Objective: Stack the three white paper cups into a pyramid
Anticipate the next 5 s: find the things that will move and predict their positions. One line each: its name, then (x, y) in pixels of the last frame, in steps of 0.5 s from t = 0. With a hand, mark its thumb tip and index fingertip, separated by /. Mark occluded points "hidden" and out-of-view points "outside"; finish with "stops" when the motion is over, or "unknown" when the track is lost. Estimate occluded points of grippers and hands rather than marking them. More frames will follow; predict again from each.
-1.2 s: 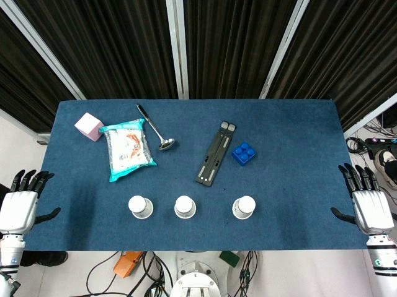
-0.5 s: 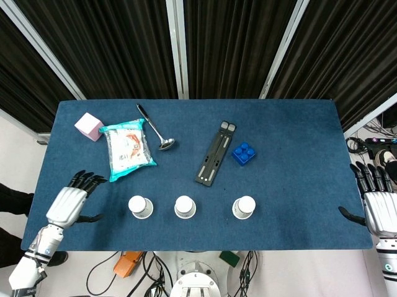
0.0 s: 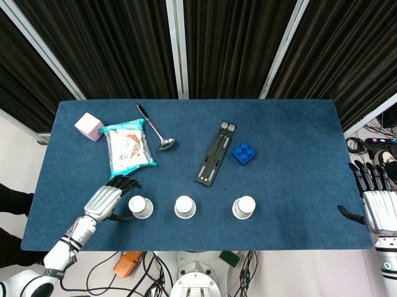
white paper cup: (141, 207) (142, 207) (148, 206) (159, 205) (164, 206) stops
white paper cup: (244, 207) (244, 207) (244, 207) (244, 207) (244, 207) (244, 207) (244, 207) (244, 207) (239, 206) (208, 195) (179, 199)
left robot hand: (132, 218)/(141, 187) (138, 217)/(143, 192) (146, 214)/(149, 193) (158, 214)/(161, 192) (163, 214)/(166, 192) (158, 213)/(161, 188) (142, 210)/(145, 179) (129, 207)/(132, 175) (123, 206)/(126, 174) (113, 206)/(114, 175) (110, 205)/(110, 175)
right robot hand: (338, 206)/(349, 163) (336, 205)/(347, 163) (336, 206)/(347, 164) (338, 208)/(349, 165) (337, 208)/(348, 165) (320, 212)/(323, 169) (280, 218)/(268, 180) (256, 218)/(240, 189) (247, 214)/(235, 192) (219, 202)/(203, 179) (187, 204)/(170, 184)

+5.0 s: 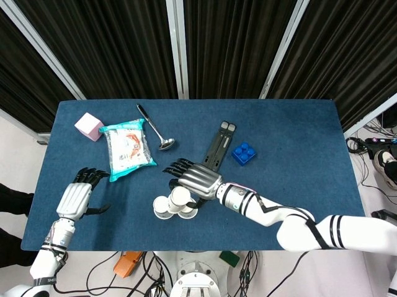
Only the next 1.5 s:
left robot hand: (110, 205)/(110, 175) (110, 206)/(110, 175) (106, 204)/(105, 173) (101, 201)/(99, 170)
right robot hand: (187, 204)/(170, 184) (181, 207)/(163, 186) (187, 200)/(166, 175) (198, 187)/(175, 157)

